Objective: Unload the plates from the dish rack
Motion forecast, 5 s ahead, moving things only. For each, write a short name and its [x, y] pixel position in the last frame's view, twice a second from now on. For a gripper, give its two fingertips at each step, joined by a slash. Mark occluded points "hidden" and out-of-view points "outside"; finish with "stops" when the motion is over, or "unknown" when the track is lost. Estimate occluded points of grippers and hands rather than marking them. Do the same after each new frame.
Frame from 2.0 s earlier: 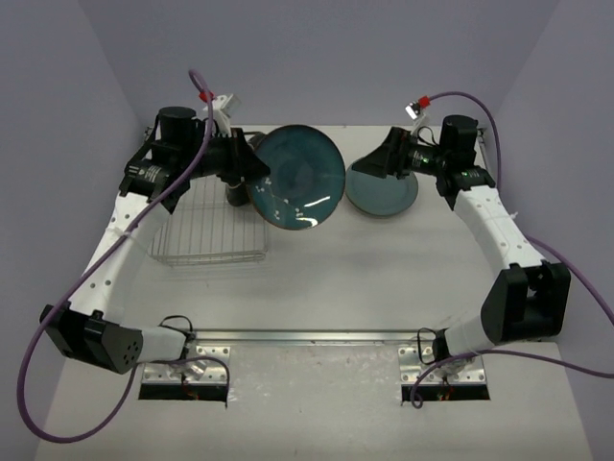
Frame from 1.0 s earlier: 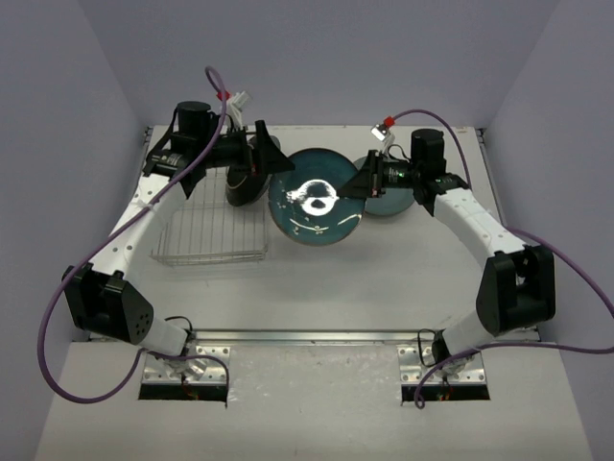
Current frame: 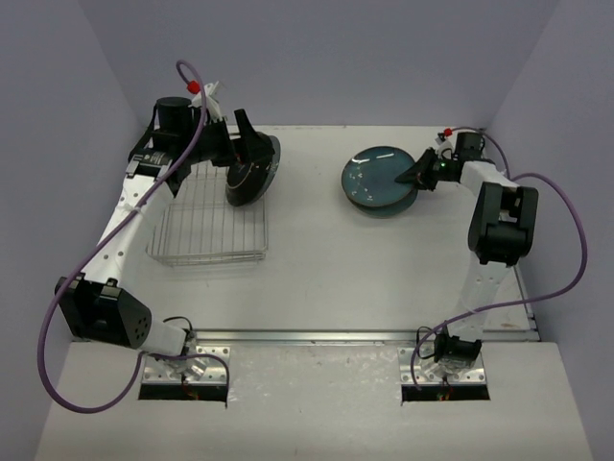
robot's left gripper: [247, 152]/[272, 151] [247, 153]/[272, 151] [247, 154]/[272, 152] [246, 155]/[272, 153] [243, 155]/[270, 153] [220, 153]/[253, 152] [218, 154]/[251, 153] [218, 155]/[253, 156] [239, 152]/[270, 164] [239, 152]/[269, 165] [235, 161]/[264, 175]
robot's right gripper: [397, 179]/[397, 180] [396, 178]/[399, 182] [393, 179]/[408, 187] [379, 187]/[404, 185] [385, 182]/[411, 178] [392, 174]/[420, 170] [397, 186]/[423, 180] [403, 186]/[429, 182] [388, 144]/[415, 144] [385, 163]/[412, 165] [386, 162]/[412, 164]

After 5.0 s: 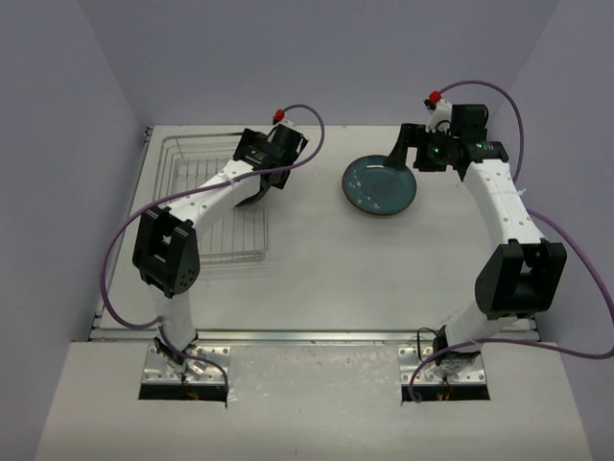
beige plate with dark striped rim: [249, 170] [248, 168] [246, 167] [241, 164] [238, 165] [238, 165] [238, 160] [236, 136] [262, 126] [300, 157] [309, 165]
wire dish rack: [211, 198] [209, 197] [206, 196] [199, 193] stops
robot's left gripper: [235, 161]/[264, 175] [229, 161]/[257, 171] [231, 158]/[251, 165] [214, 162]/[230, 165] [213, 163]/[227, 165] [216, 164]/[217, 164] [220, 160]/[222, 160] [218, 128]/[220, 129] [213, 125]/[216, 125] [279, 166]/[280, 166] [284, 167]/[285, 167]
robot's right gripper: [386, 162]/[412, 164] [385, 162]/[412, 164] [384, 163]/[410, 164] [384, 163]/[410, 164] [383, 163]/[409, 164] [384, 164]/[410, 165] [382, 164]/[408, 166] [382, 165]/[407, 167] [373, 165]/[394, 166] [356, 168]/[364, 164] [341, 175]/[343, 174]

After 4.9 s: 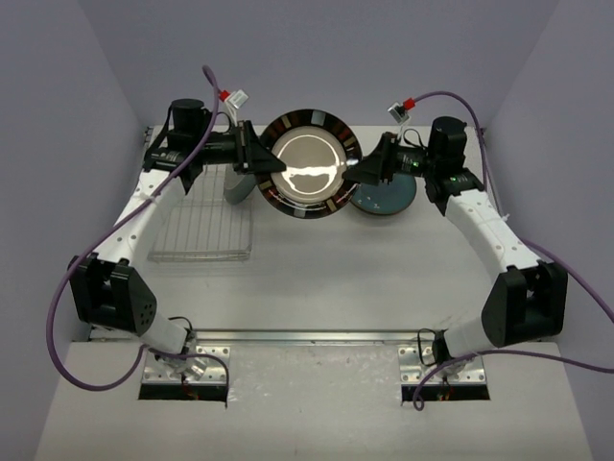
beige plate with dark striped rim: [309, 163] [311, 171] [350, 164] [374, 172] [377, 180] [381, 182] [390, 179] [387, 180] [381, 181] stops
robot's left gripper: [284, 166]/[285, 166] [280, 169]/[291, 167] [259, 158]/[283, 155] [242, 147]/[270, 145] [237, 147]/[267, 144] [235, 146]/[265, 143] [225, 145]/[263, 150] [218, 150]/[255, 157] [217, 150]/[253, 156] [218, 151]/[254, 157] [224, 155]/[258, 162]
robot's right gripper: [343, 174]/[346, 171] [340, 178]/[340, 178] [382, 175]/[382, 175] [399, 186]/[399, 186] [399, 194]/[399, 194] [398, 181]/[407, 197] [403, 171]/[423, 186] [394, 177]/[420, 186] [393, 184]/[418, 193] [388, 192]/[413, 199] [386, 183]/[412, 190]

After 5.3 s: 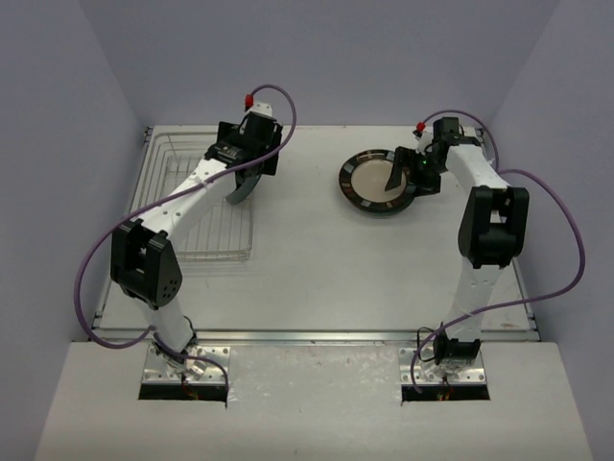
white plate with blue floral rim: [246, 170] [246, 170] [246, 170] [245, 170] [242, 168] [238, 167] [233, 150] [242, 138] [272, 151] [303, 178] [310, 181]
robot's left gripper: [224, 155]/[259, 163] [228, 157]/[261, 166] [236, 157]/[267, 167] [240, 158]/[255, 163] [237, 158]/[244, 160] [227, 156]/[229, 157] [221, 141]/[222, 142] [216, 135]/[217, 135] [245, 145]/[246, 145] [274, 162]/[274, 162] [269, 165]/[285, 163]
robot's right gripper: [386, 189]/[411, 195] [390, 193]/[417, 195] [388, 174]/[414, 176] [386, 166]/[410, 168] [385, 167]/[408, 169] [384, 167]/[407, 169] [383, 169]/[405, 172] [380, 169]/[402, 172] [368, 172]/[382, 174] [336, 177]/[346, 176] [337, 182]/[337, 182]

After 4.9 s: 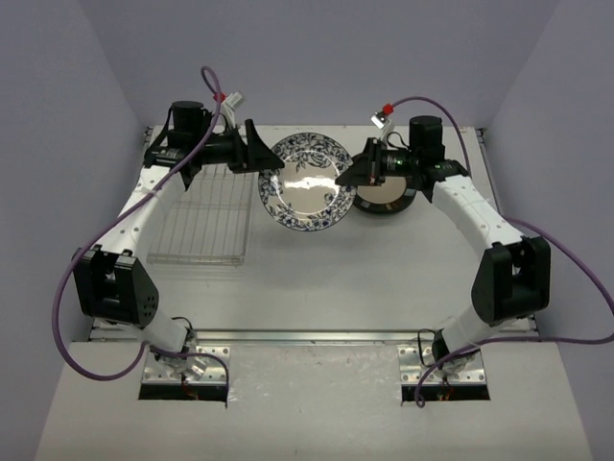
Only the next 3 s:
white plate with blue floral rim: [307, 181] [342, 179] [379, 177] [388, 178] [384, 177] stops
robot's left gripper: [273, 165]/[282, 164] [252, 157]/[275, 152] [249, 157]/[273, 153] [249, 157]/[273, 153] [248, 157]/[272, 153] [241, 155]/[268, 152] [200, 172]/[235, 177]
robot's right gripper: [336, 181]/[336, 181] [402, 168]/[402, 168] [406, 183]/[407, 184] [403, 167]/[417, 183] [395, 172]/[418, 182] [393, 182]/[419, 188] [407, 166]/[437, 163]

